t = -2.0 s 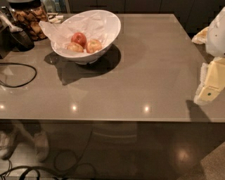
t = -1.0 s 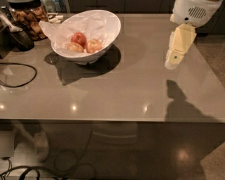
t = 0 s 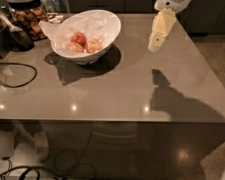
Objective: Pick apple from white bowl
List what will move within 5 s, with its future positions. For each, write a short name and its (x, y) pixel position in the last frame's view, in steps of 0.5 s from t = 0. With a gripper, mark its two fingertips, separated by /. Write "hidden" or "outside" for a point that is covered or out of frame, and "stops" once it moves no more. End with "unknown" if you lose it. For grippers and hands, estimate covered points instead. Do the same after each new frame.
robot gripper: (152, 50)/(155, 8) (146, 45)/(150, 4) (132, 41)/(136, 2) (120, 38)/(124, 1) (115, 37)/(116, 2) (111, 36)/(110, 6) (107, 33)/(106, 10) (104, 32)/(103, 14) (102, 34)/(100, 17) (100, 37)/(99, 20) (100, 39)/(98, 22)

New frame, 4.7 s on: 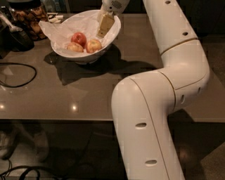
robot gripper: (99, 38)/(98, 20) (100, 40)/(98, 22) (100, 41)/(99, 25) (98, 43)/(97, 26) (96, 44)/(95, 26) (95, 45)/(94, 27) (96, 46)/(95, 28) (98, 46)/(96, 29) (99, 46)/(97, 29) (97, 46)/(95, 28) (96, 48)/(94, 28)

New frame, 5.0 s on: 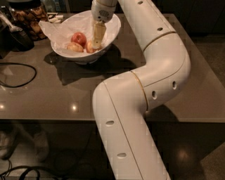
robot gripper: (96, 48)/(94, 28) (95, 46)/(93, 30) (96, 47)/(94, 30) (96, 48)/(93, 31) (95, 49)/(93, 31) (94, 50)/(92, 33) (94, 52)/(91, 34) (94, 53)/(91, 35) stops

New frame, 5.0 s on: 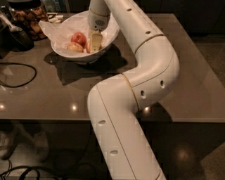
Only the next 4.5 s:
yellow-red apple: (94, 47) (94, 47) (94, 47) (94, 47) (94, 47) (93, 45) (90, 40) (86, 32) (79, 28) (74, 25)
robot gripper: (94, 54)/(91, 37) (95, 55)/(92, 38) (97, 57)/(93, 39) (96, 56)/(93, 40) (95, 56)/(92, 41) (94, 53)/(92, 41) (90, 48)/(89, 36) (86, 41)/(84, 28) (79, 37)/(77, 23) (75, 35)/(72, 20)

